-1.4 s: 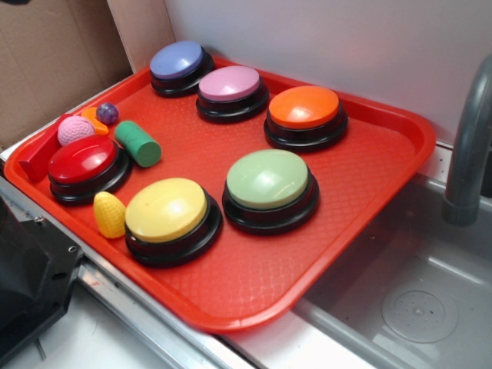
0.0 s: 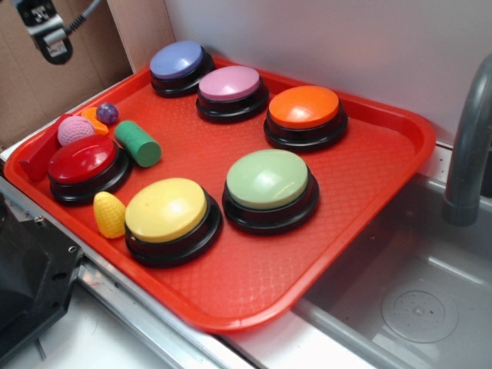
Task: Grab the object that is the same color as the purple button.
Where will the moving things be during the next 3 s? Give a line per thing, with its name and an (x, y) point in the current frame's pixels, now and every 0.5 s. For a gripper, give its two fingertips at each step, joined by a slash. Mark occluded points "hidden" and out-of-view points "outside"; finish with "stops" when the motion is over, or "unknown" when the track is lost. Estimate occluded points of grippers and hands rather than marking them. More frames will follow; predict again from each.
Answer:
small purple marble: (108, 114) (108, 114) (108, 114) (108, 114) (109, 115) (107, 106) (99, 57)
robot's right gripper: (48, 38)/(64, 59) (83, 77)/(99, 98) (103, 96)/(117, 117) (114, 100)/(126, 121) (120, 111)/(127, 125) (115, 115)/(123, 127) (99, 55)/(113, 62)

